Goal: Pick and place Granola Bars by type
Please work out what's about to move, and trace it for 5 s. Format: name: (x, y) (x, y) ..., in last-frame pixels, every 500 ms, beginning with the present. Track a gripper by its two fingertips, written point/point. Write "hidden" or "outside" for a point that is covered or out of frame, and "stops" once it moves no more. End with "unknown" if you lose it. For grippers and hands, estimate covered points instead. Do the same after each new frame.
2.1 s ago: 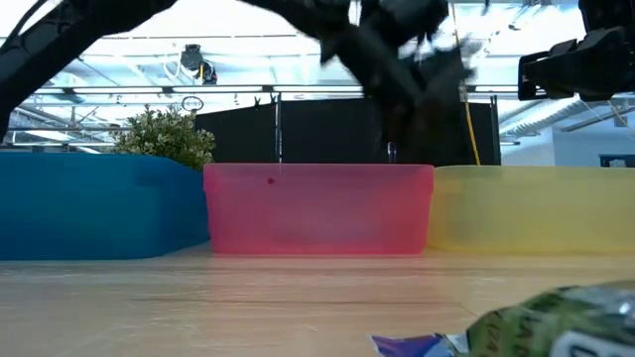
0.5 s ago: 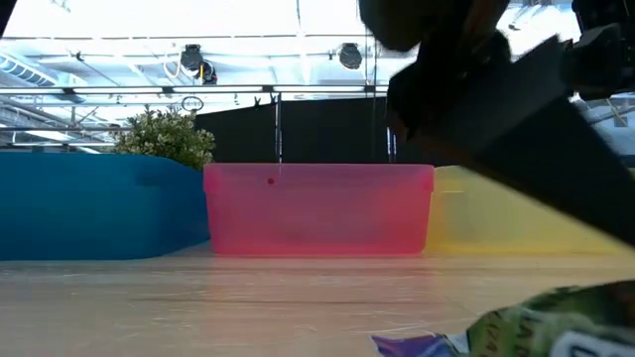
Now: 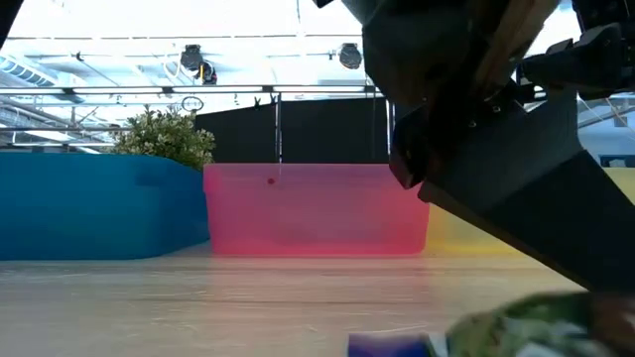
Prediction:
green and blue wrapped granola bar: (548, 342) (516, 302) (498, 290) (419, 278) (437, 260) (437, 215) (438, 171) hidden hidden hidden hidden
robot's left gripper: outside (497, 315)/outside (454, 324)/outside (451, 355)/outside (590, 271)/outside (533, 50)/(547, 39) (476, 135)/(482, 133) (465, 200)/(468, 203) (482, 192)/(485, 195) (480, 152)/(491, 153) outside

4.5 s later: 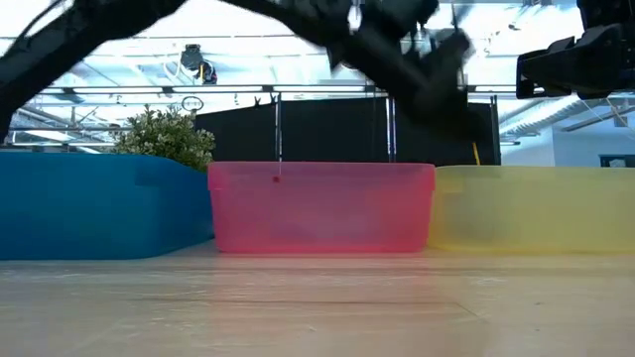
robot's left gripper: (480, 152)/(491, 153) outside outside (202, 34)/(202, 34) (166, 22)/(166, 22) (164, 47)/(164, 47) (159, 93)/(159, 93) (158, 101)/(158, 101) (150, 101)/(150, 101) (153, 110)/(150, 109) (154, 105)/(151, 103)
robot's right gripper: (525, 82)/(525, 82) (524, 72)/(524, 72) (535, 48)/(535, 48) (520, 65)/(520, 65) (530, 66)/(530, 66) (534, 69)/(534, 69) (534, 80)/(534, 80) (516, 90)/(516, 90) (499, 116)/(499, 116) stops

